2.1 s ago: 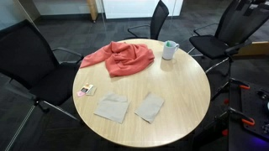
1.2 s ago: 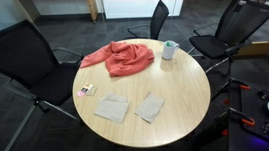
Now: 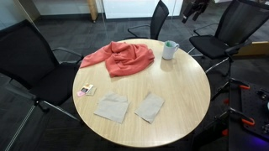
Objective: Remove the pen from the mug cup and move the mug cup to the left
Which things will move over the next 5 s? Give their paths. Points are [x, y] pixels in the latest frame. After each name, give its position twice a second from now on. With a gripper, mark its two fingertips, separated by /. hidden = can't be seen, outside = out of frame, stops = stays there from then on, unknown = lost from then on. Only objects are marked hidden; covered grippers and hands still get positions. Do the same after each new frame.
gripper: [193, 20]/[184, 22] [193, 22]/[183, 25] [192, 26]/[182, 28] [185, 31]/[175, 33] [180, 34]/[170, 37] [174, 38]/[168, 40] [172, 41]/[168, 42] [174, 42]/[169, 44] [173, 43]/[169, 45] [173, 45]/[169, 46] [173, 46]/[169, 47]

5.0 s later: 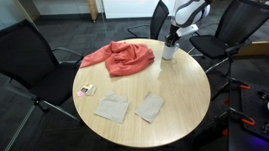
green pen: [168, 49] [168, 49] [168, 49] [168, 49] [168, 48] [169, 43] [171, 34] [172, 31] [171, 39] [171, 50] [167, 58]
gripper: [173, 46]/[169, 47] [172, 46]/[169, 47] [171, 47]/[169, 48] [169, 47]/[168, 47] [169, 44]/[168, 45] [170, 37]/[169, 38] [173, 28]/[172, 28] [173, 24]/[172, 25] [171, 37]/[170, 37] [172, 45]/[171, 46] [167, 55]/[167, 56]

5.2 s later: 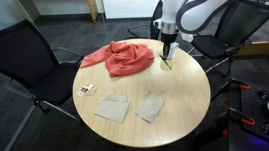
green pen: [165, 62] [161, 69] [157, 78] [154, 86] stops
gripper: [165, 58]/[165, 59] [160, 67]/[160, 68] [156, 73]/[156, 74] [153, 70]/[154, 75] [154, 55]/[153, 63] [162, 42]/[160, 50] [174, 36]/[171, 44] [176, 36]/[174, 42] [175, 38]/[174, 45] [172, 41]/[171, 47] [171, 42]/[169, 48]

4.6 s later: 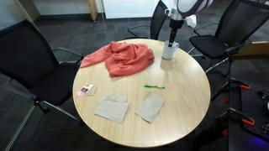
white mug: [169, 50] [169, 50] [169, 50] [169, 50] [169, 50] [168, 50] [169, 51] [163, 56] [158, 60] [156, 64] [156, 65]
gripper: [172, 41]/[170, 47] [170, 42]/[169, 48] [169, 45]/[167, 51] [168, 47]/[167, 52] [168, 50]/[168, 52] [168, 49]/[168, 50] [168, 51]/[168, 51] [165, 54]/[165, 55] [159, 60]/[159, 60] [155, 65]/[155, 65] [156, 67]/[156, 71]

